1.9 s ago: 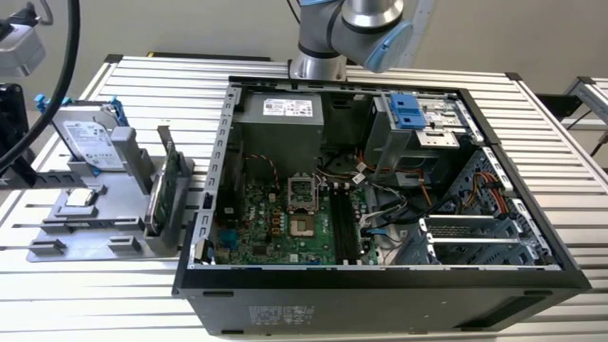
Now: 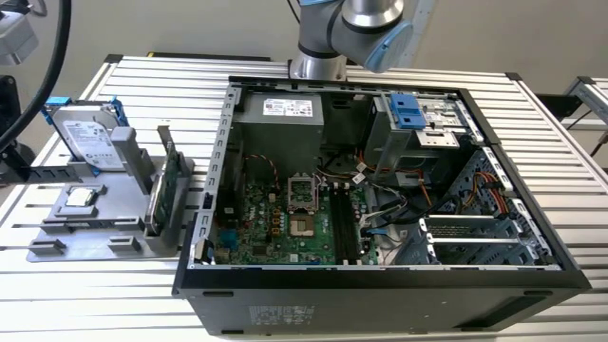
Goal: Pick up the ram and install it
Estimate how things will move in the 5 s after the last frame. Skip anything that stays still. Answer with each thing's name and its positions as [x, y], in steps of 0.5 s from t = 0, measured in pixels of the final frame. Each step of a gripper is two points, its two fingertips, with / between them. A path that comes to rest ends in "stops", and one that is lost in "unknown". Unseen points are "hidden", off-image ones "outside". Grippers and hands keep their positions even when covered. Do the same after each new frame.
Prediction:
RAM stick: [15, 175] [12, 172] [8, 169] [5, 167] [2, 164] [0, 161] [0, 158] [0, 155] [0, 152] stops
gripper: [22, 181]/[22, 181] [19, 180]/[19, 180] [17, 177]/[17, 177] [13, 174]/[13, 174] [10, 171]/[10, 171] [7, 168]/[7, 168] [5, 165]/[5, 165] [2, 163]/[2, 163] outside outside outside

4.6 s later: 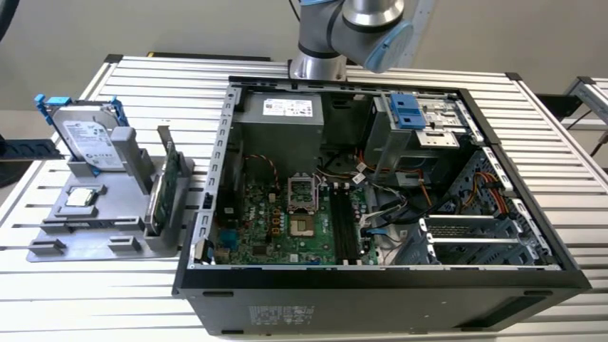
gripper: outside outside outside outside outside outside outside outside outside outside [3, 147]/[3, 147]

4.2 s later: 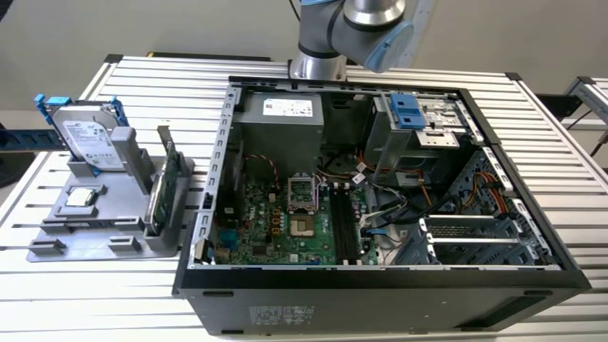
gripper: outside [2, 147]/[2, 147] [3, 147]/[3, 147] [5, 147]/[5, 147] [8, 147]/[8, 147] [9, 147]/[9, 147] [10, 146]/[10, 146] [12, 145]/[12, 145] [14, 145]/[14, 145] stops

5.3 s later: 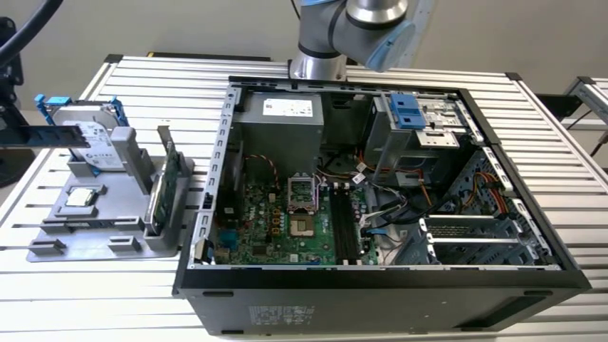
RAM stick: [4, 137] [6, 136] [7, 136] [9, 135] [11, 135] [12, 134] [14, 134] [16, 134] [20, 134] [23, 134] [26, 134]
gripper: [19, 143]/[19, 143] [21, 142]/[21, 142] [22, 142]/[22, 142] [24, 141]/[24, 141] [26, 141]/[26, 141] [27, 141]/[27, 141] [29, 140]/[29, 140] [30, 140]/[30, 140] [32, 139]/[32, 139] [37, 139]/[37, 139] [41, 139]/[41, 139]

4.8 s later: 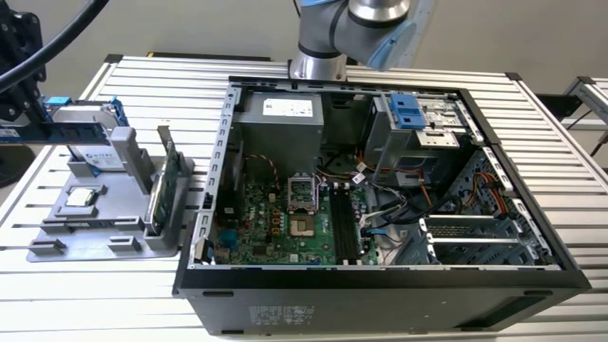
RAM stick: [25, 134] [28, 134] [30, 134] [33, 134] [35, 134] [38, 134] [40, 134] [42, 134] [44, 134] stops
gripper: [39, 139]/[39, 139] [42, 139]/[42, 139] [44, 139]/[44, 139] [46, 139]/[46, 139] [49, 139]/[49, 139] [52, 139]/[52, 139] [54, 139]/[54, 139] [57, 139]/[57, 139] [59, 139]/[59, 139] stops

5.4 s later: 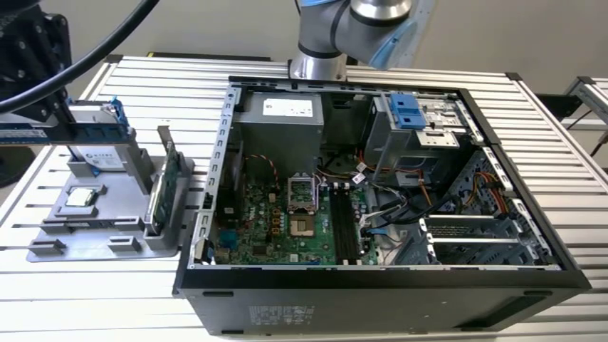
RAM stick: [51, 134] [57, 134] [62, 134] [67, 135] [70, 135] [74, 135] [78, 135] [82, 135] [86, 135] [91, 135] [96, 135]
gripper: [65, 139]/[65, 139] [68, 139]/[68, 139] [74, 139]/[74, 139] [79, 139]/[79, 139] [83, 140]/[83, 140] [88, 139]/[88, 139] [91, 139]/[91, 139] [95, 140]/[95, 140] [99, 140]/[99, 140] [103, 140]/[103, 140] [108, 140]/[108, 140]

